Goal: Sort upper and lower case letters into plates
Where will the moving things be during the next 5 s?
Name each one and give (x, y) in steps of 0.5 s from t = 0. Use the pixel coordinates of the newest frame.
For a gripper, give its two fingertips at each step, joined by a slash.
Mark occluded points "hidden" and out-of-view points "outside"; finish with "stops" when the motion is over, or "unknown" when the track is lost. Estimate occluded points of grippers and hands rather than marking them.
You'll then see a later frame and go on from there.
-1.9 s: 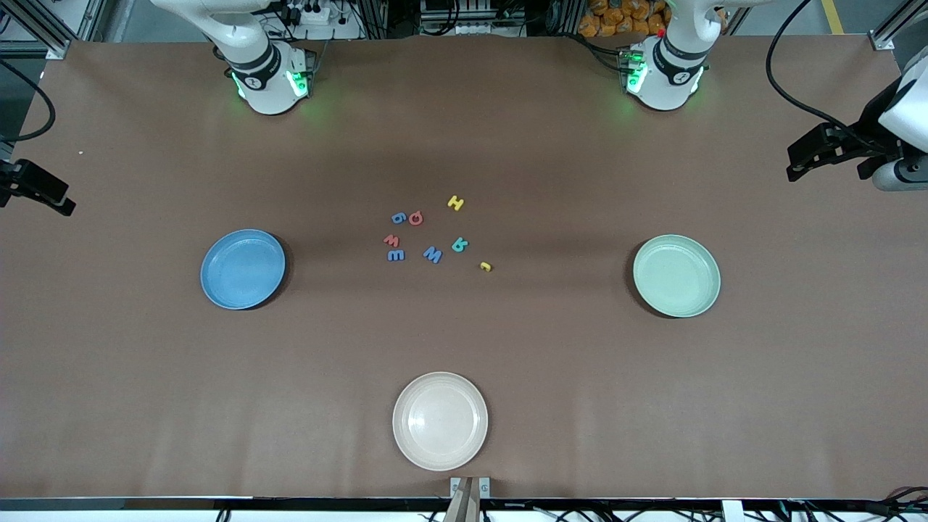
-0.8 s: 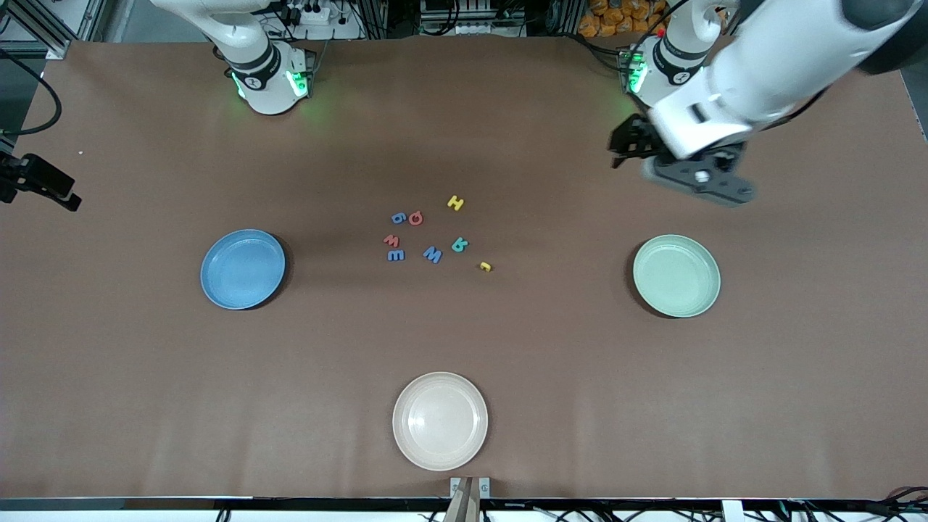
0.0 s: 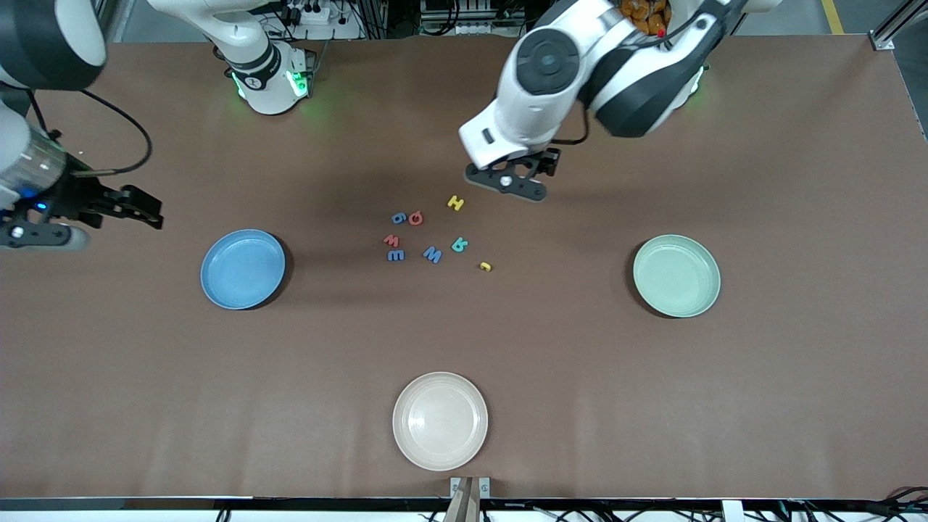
robot's left gripper: (484, 157)/(530, 171) (454, 164)/(496, 178) (450, 174)/(485, 191) (439, 175)/(472, 192) (435, 179)/(466, 194) (441, 189)/(469, 203) (444, 191)/(470, 204) (445, 191)/(468, 203) (447, 194)/(466, 204) (451, 198)/(461, 203) (478, 200)/(490, 205)
robot's right gripper: (105, 223)/(161, 224) (164, 231)/(216, 232) (220, 256)/(266, 257) (293, 270)/(333, 269) (343, 263)/(380, 257) (357, 264)/(393, 257) (370, 259)/(405, 250) (372, 262)/(407, 253) (379, 264)/(412, 255) stops

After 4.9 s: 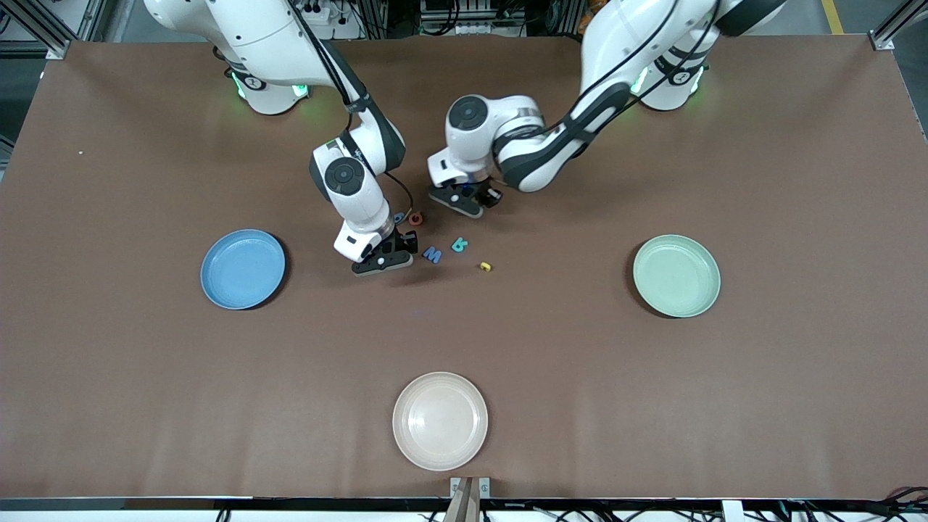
robot's left gripper: (467, 201)/(478, 206) (508, 191)/(522, 193) (577, 217)/(592, 215) (661, 252)/(677, 251) (679, 261)/(694, 259) (677, 276)/(710, 273) (699, 260)/(749, 256) (689, 227)/(747, 226) (664, 206)/(720, 208) (602, 206)/(655, 206) (542, 226)/(590, 216)
robot's right gripper: (385, 265)/(408, 260) (387, 264)/(408, 259) (386, 263)/(408, 258) (388, 262)/(406, 258) (389, 261)/(404, 257) (373, 264)/(389, 261) (331, 280)/(348, 277) (255, 300)/(272, 296) (236, 302)/(259, 294) (227, 304)/(265, 290) (256, 297)/(293, 289)

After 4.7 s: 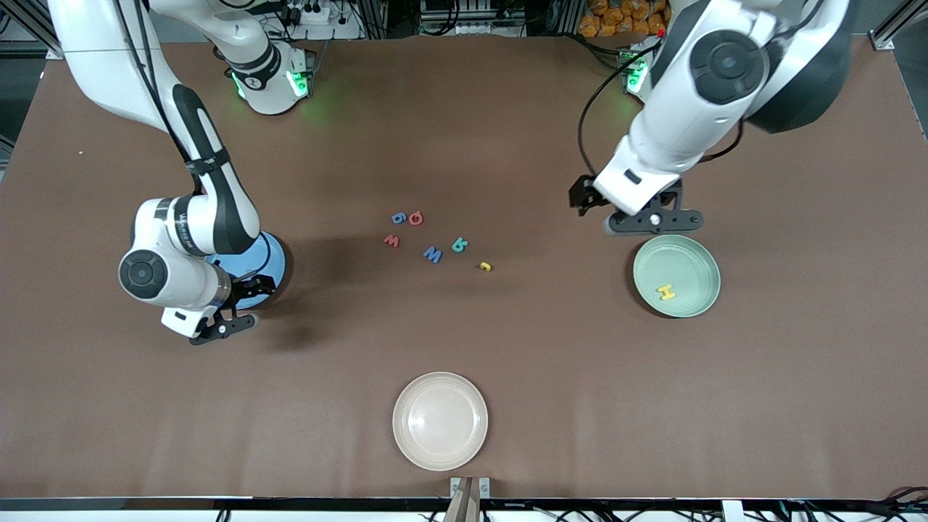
robot's left gripper: (582, 212)/(633, 210) (516, 230)/(561, 214) (500, 249)/(537, 225) (478, 262)/(504, 230) (458, 263)/(477, 228) (445, 267)/(459, 232) (443, 269)/(453, 234) (432, 268)/(442, 234) stops
robot's right gripper: (231, 304)/(269, 291) (278, 286)/(315, 282) (330, 250)/(366, 259) (348, 243)/(381, 256) (361, 238)/(392, 251) (368, 236)/(399, 249) (372, 237)/(399, 248) (374, 238)/(398, 247) stops

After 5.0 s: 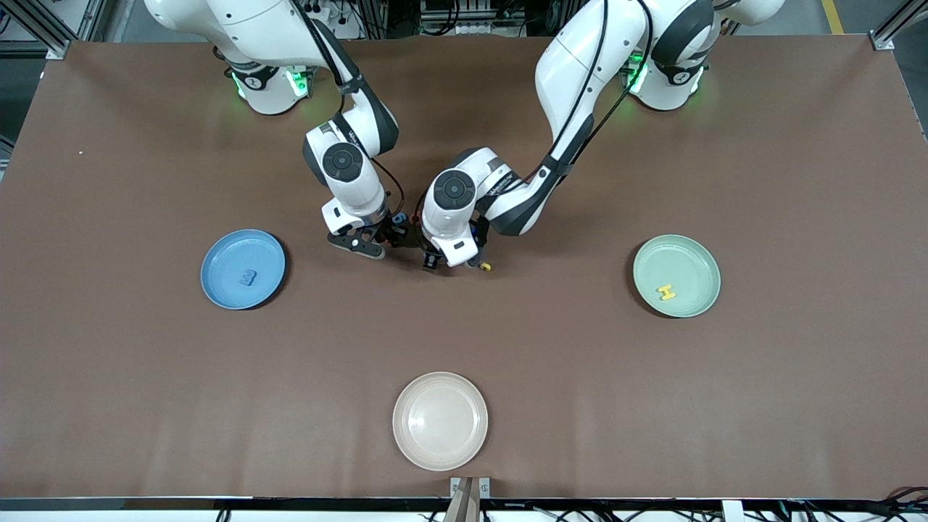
blue lowercase m: (248, 277) (248, 277) (248, 277) hidden hidden hidden hidden hidden hidden hidden (277, 267)
red lowercase w: hidden hidden hidden hidden hidden hidden hidden hidden (263, 273) (277, 268) (292, 263)
blue plate: (242, 268) (242, 268) (242, 268) (242, 268) (242, 268) (242, 268) (239, 268) (234, 269) (242, 267) (259, 262) (275, 257)
robot's left gripper: (429, 264)/(436, 238) (429, 262)/(435, 240) (429, 260)/(434, 245) (432, 263)/(436, 251) (445, 255)/(451, 242) (501, 238)/(514, 228) (612, 239)/(630, 236) (687, 245)/(704, 244) (678, 260)/(693, 259) (674, 270)/(707, 269) (697, 272)/(743, 270)
robot's right gripper: (380, 240)/(394, 244) (380, 239)/(393, 243) (365, 246)/(379, 250) (324, 268)/(339, 271) (280, 276)/(295, 276) (264, 276)/(280, 274) (261, 278)/(276, 274) (251, 279)/(270, 272) (241, 280)/(275, 269) (267, 273)/(302, 269) (321, 243)/(355, 240)

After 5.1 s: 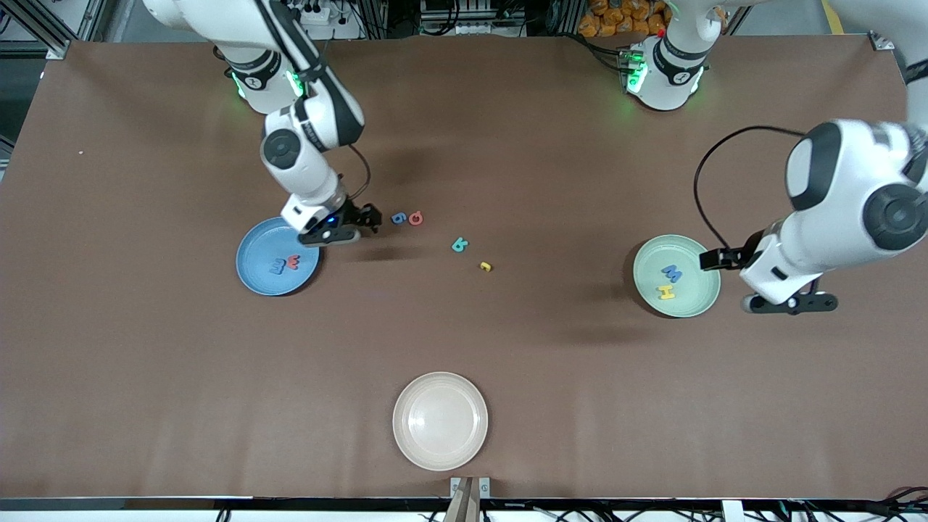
robot's left gripper: (706, 266)/(754, 264) (725, 248)/(778, 246) (742, 229)/(798, 226) (755, 213)/(814, 209) (766, 196)/(827, 192) (779, 180)/(842, 175) stops
robot's right gripper: (339, 234)/(373, 230) (351, 227)/(385, 221) (369, 215)/(403, 205) (370, 224)/(404, 215) stops

